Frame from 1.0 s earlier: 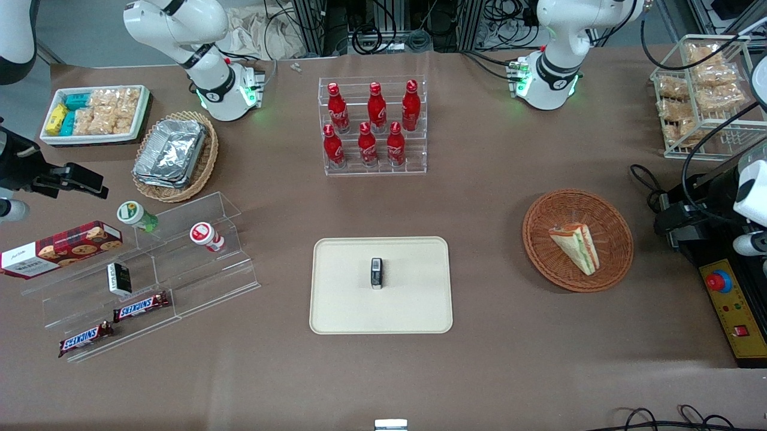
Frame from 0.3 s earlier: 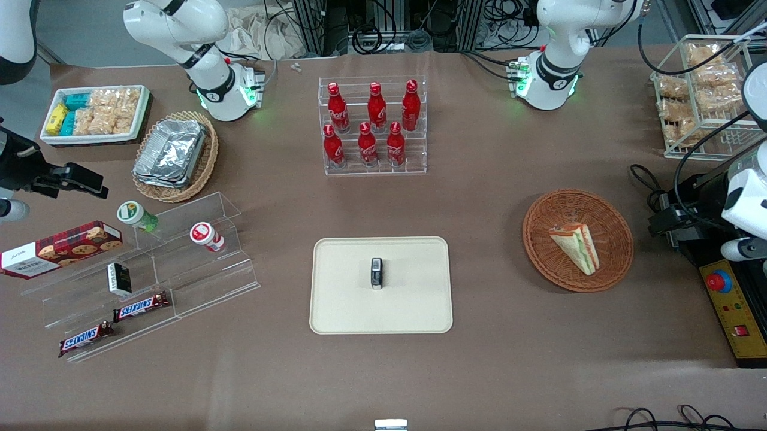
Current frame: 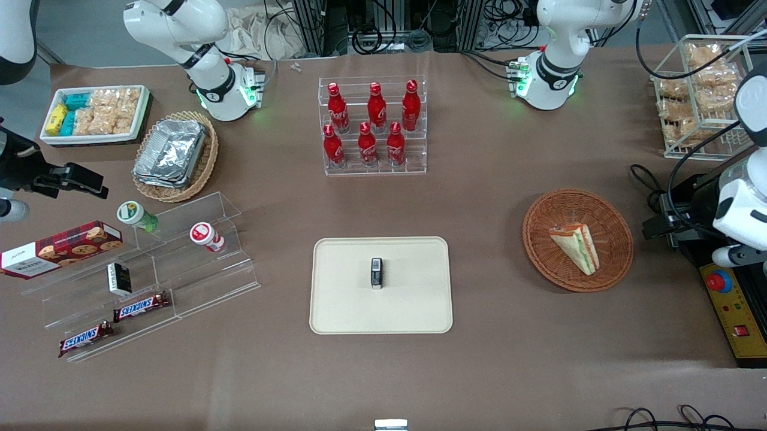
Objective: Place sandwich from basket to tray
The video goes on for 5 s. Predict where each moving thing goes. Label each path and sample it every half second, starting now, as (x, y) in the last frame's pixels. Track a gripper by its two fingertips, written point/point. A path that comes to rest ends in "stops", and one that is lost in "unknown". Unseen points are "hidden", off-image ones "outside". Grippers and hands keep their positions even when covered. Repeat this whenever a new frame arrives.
wrapped triangular sandwich: (576, 247) (576, 247) (576, 247) (576, 247) (576, 247) (576, 247) (576, 247) (576, 247) (576, 247) (586, 251) (609, 251)
gripper: (646, 236)/(690, 227) (629, 252)/(657, 226) (604, 259)/(624, 232) (579, 250)/(600, 227) (577, 246)/(598, 222) (571, 247)/(592, 224) (568, 248)/(588, 226) (566, 249)/(586, 227) (570, 245)/(579, 235) (575, 249)/(584, 239) (602, 248)/(614, 236)

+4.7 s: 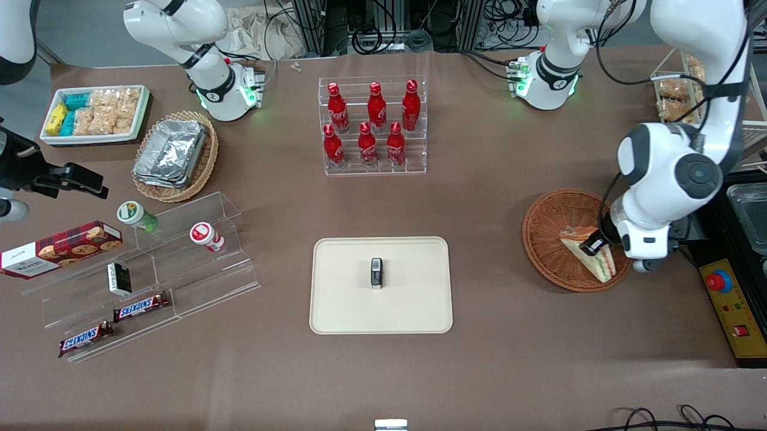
wrapped triangular sandwich: (591, 253) (627, 250) (595, 259) (544, 274) (499, 295) (459, 297) (442, 296) (437, 293) (433, 291) hidden hidden
gripper: (584, 249)/(594, 238) (619, 246)/(634, 235) (609, 252)/(623, 246) (540, 260)/(549, 258) (495, 280)/(504, 278) (455, 282)/(464, 281) (439, 286)/(448, 285) (431, 289)/(439, 287) (427, 282)/(437, 281) (419, 285)/(447, 280) (450, 289)/(487, 279)

